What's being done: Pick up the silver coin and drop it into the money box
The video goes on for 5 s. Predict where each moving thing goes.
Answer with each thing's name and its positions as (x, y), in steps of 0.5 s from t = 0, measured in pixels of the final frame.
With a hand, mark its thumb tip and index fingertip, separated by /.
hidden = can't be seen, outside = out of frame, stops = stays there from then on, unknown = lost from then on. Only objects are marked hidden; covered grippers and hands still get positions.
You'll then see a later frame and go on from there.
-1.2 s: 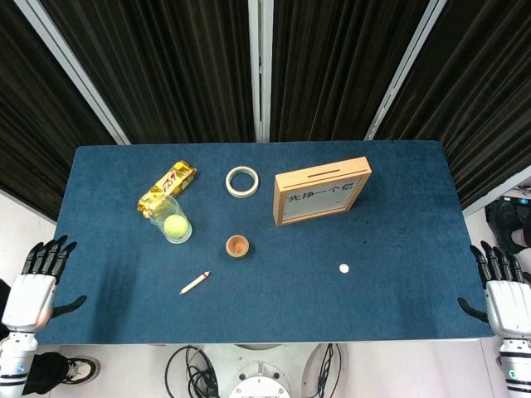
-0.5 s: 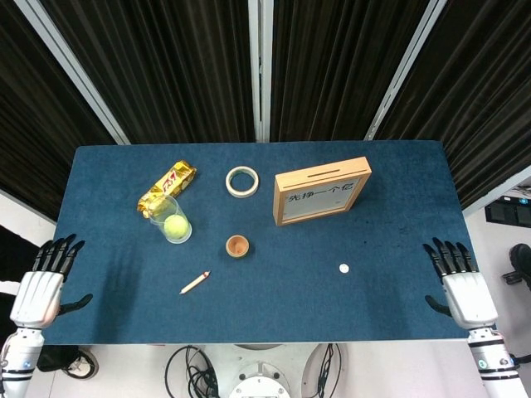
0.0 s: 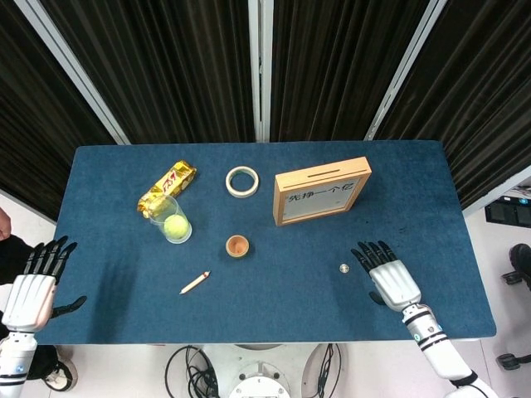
right hand: (370, 294)/(352, 250) (362, 287)/(346, 252) (352, 281)/(343, 261) (349, 278)/(341, 263) (350, 278)/(344, 264) (349, 276)/(344, 264) (347, 274)/(344, 265) stops

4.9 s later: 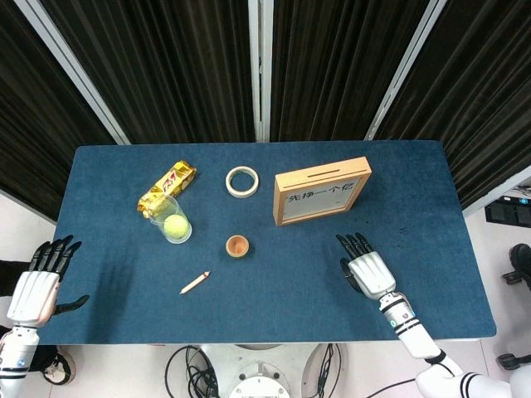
silver coin: (345, 270) (346, 270) (351, 252) (358, 224) (348, 189) (331, 173) (321, 171) (324, 174) (323, 175) (315, 185) (297, 211)
left hand: (89, 296)/(80, 242) (88, 297)/(80, 243) (89, 297)/(80, 243) (90, 297)/(81, 243) (89, 296)/(80, 241) (85, 294)/(76, 239) (83, 292)/(74, 237) (83, 292)/(73, 237) (81, 292)/(71, 237) stops
right hand: (345, 274)/(344, 266) (345, 274)/(345, 266) (350, 255)/(351, 247) (358, 227)/(359, 219) (351, 192)/(350, 186) (332, 175)/(331, 170) (322, 173)/(321, 168) (324, 177)/(324, 171) (323, 177)/(323, 172) (321, 177)/(320, 163) (327, 176)/(322, 138)

